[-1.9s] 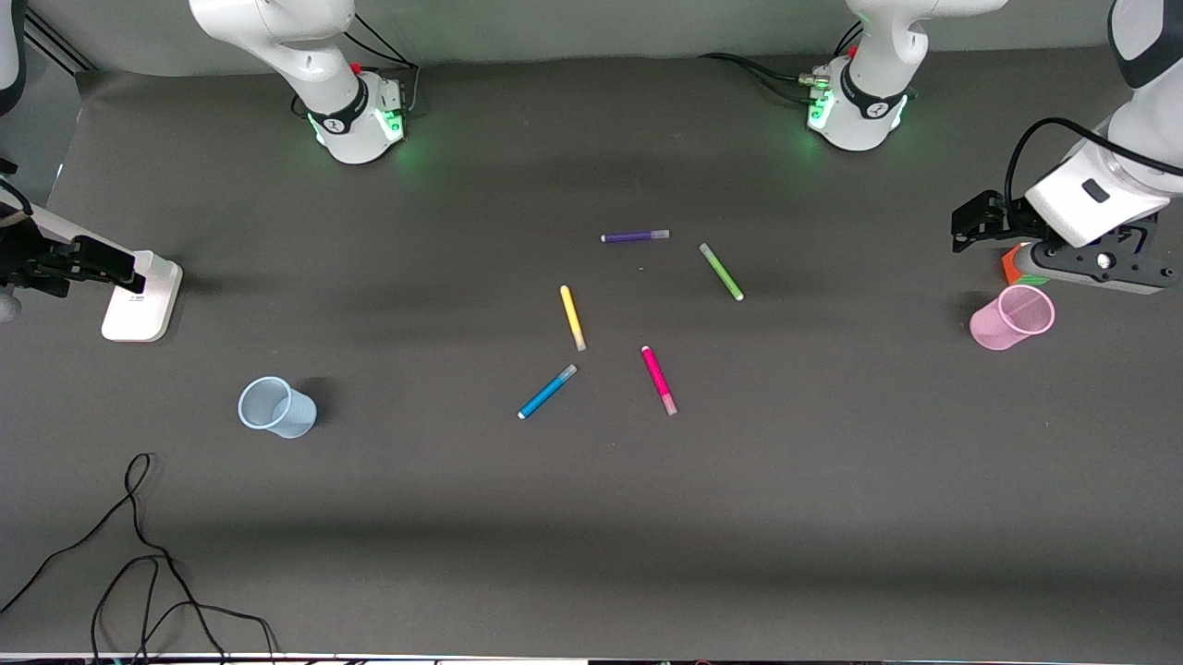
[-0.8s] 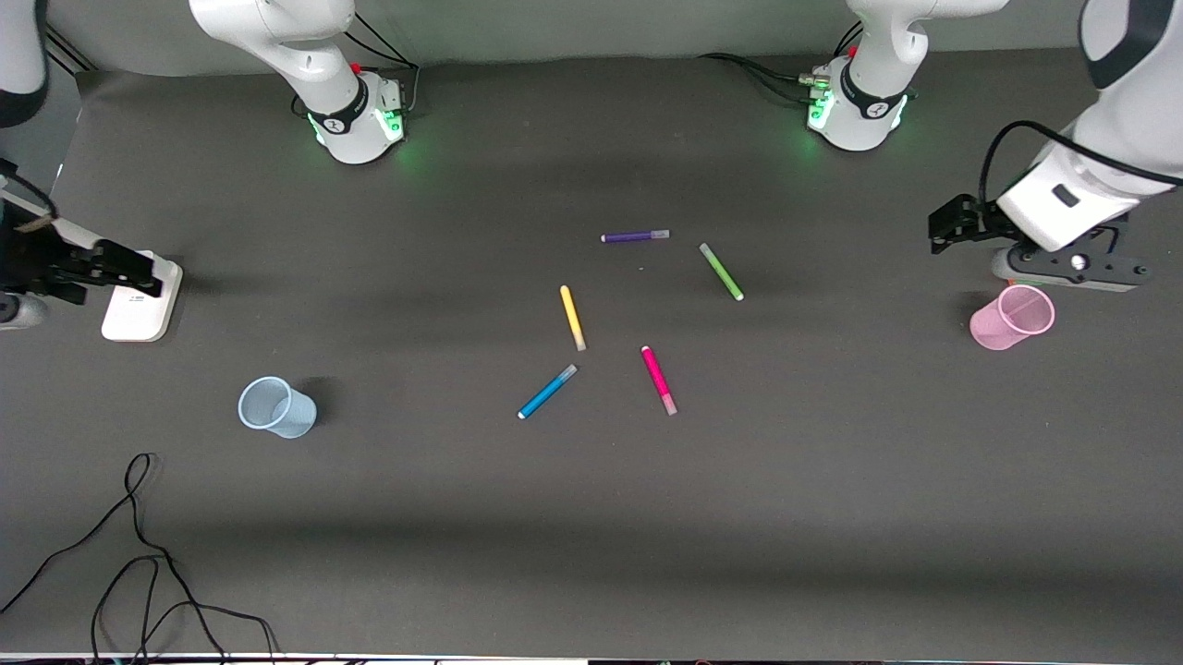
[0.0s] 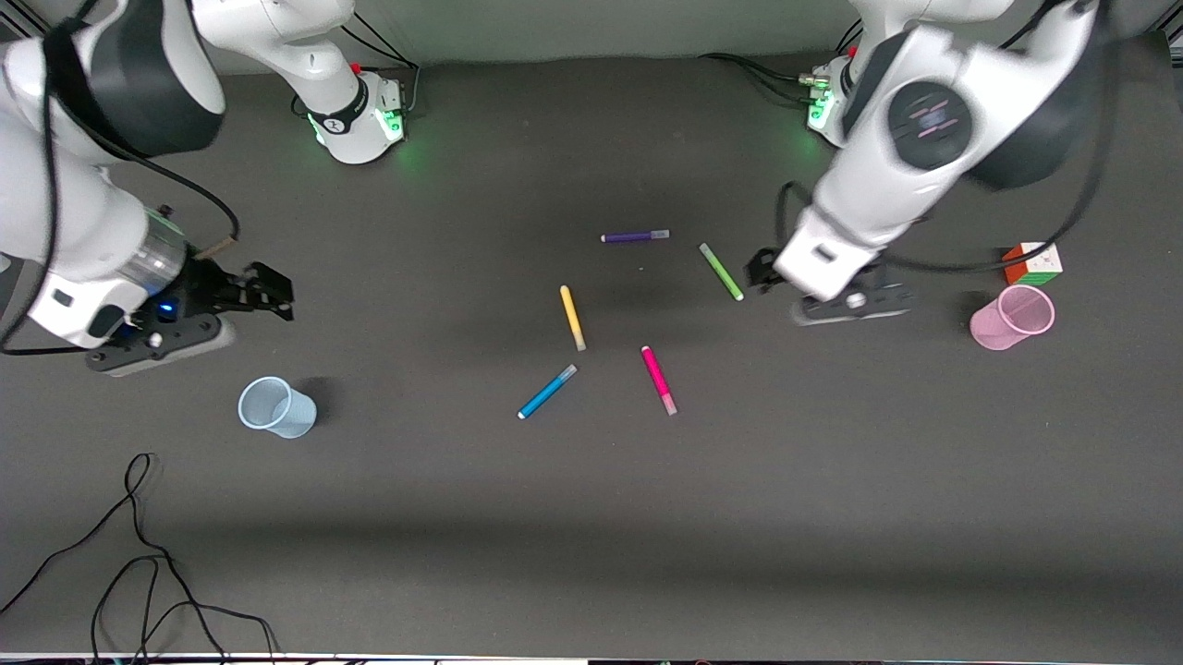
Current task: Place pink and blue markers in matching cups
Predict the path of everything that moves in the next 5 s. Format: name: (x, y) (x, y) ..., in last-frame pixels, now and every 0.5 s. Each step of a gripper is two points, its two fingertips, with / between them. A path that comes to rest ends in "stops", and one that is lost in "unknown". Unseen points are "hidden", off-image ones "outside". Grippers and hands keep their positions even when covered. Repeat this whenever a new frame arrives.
pink marker: (658, 379) (658, 379) (658, 379) hidden hidden hidden hidden (836, 287) (940, 296) (1011, 300) (1021, 279)
robot's left gripper: (767, 287)/(832, 280) (672, 334)/(725, 321) (633, 365)/(679, 347) (637, 375)/(676, 358) (649, 374)/(661, 368) (660, 377)/(668, 373) (715, 335)/(726, 332) (832, 254)/(846, 254) (953, 255)/(968, 260) (1030, 282)/(1043, 291) (1028, 267)/(1039, 276)
robot's right gripper: (217, 336)/(286, 316) (302, 331)/(367, 336) (362, 339)/(412, 370) (431, 341)/(471, 381) (482, 334)/(520, 374) (495, 356)/(530, 395) (508, 376)/(541, 412) (523, 371)/(556, 405) (528, 372)/(558, 402) (539, 382)/(552, 396) (542, 389)/(548, 395)

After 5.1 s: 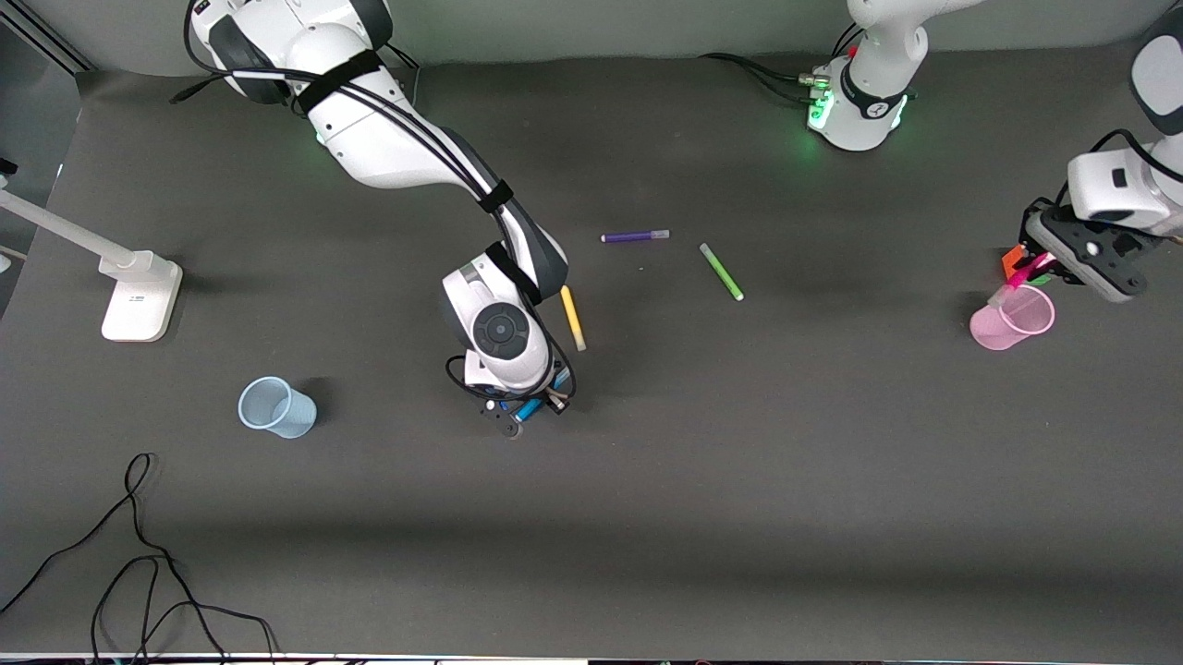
blue marker: (543, 393) (494, 404) (382, 383) (239, 354) (188, 333) (213, 333) (234, 349) (245, 364) (256, 376) (274, 394) (277, 402)
pink marker: (1022, 275) (1019, 281) (1018, 292) (1021, 304) (1013, 317) stops
robot's left gripper: (1023, 266)/(1033, 275) (1019, 276)/(1026, 285) (1010, 292)/(1015, 301) (1015, 301)/(1020, 310) (1020, 293)/(1039, 333) (1069, 283)/(1103, 335) (1082, 251)/(1139, 299) (997, 239)/(1076, 270) (930, 247)/(1012, 260) (938, 252)/(1020, 263) (946, 250)/(1029, 260)
robot's right gripper: (541, 392)/(547, 398) (500, 403)/(507, 409) (387, 379)/(397, 384) (231, 352)/(242, 353) (178, 332)/(189, 332) (215, 332)/(224, 331) (230, 350)/(239, 349) (247, 361)/(255, 361) (251, 372)/(259, 371) (241, 376)/(268, 374) (220, 386)/(267, 380)

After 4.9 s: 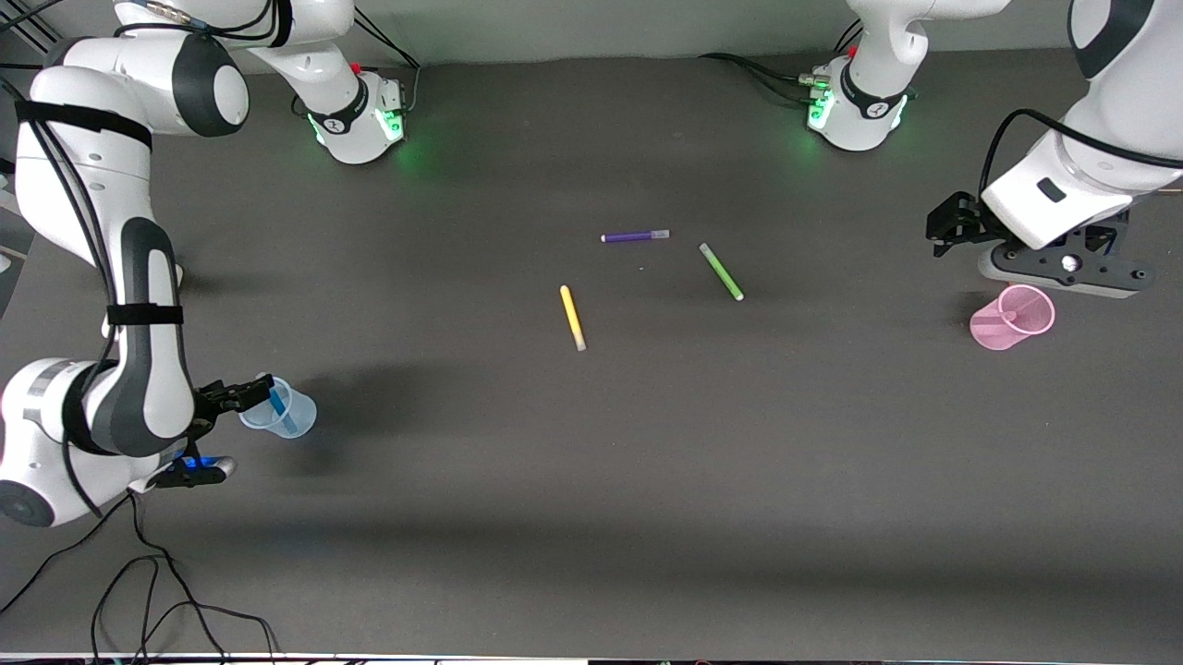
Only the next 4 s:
robot's right gripper: (223, 384)/(269, 379) (176, 391)/(229, 387) (154, 358)/(210, 359) (118, 315)/(178, 315) (84, 304)/(149, 304) (99, 306)/(165, 303) (95, 297)/(161, 296) (87, 290)/(154, 289) (85, 290)/(152, 290)

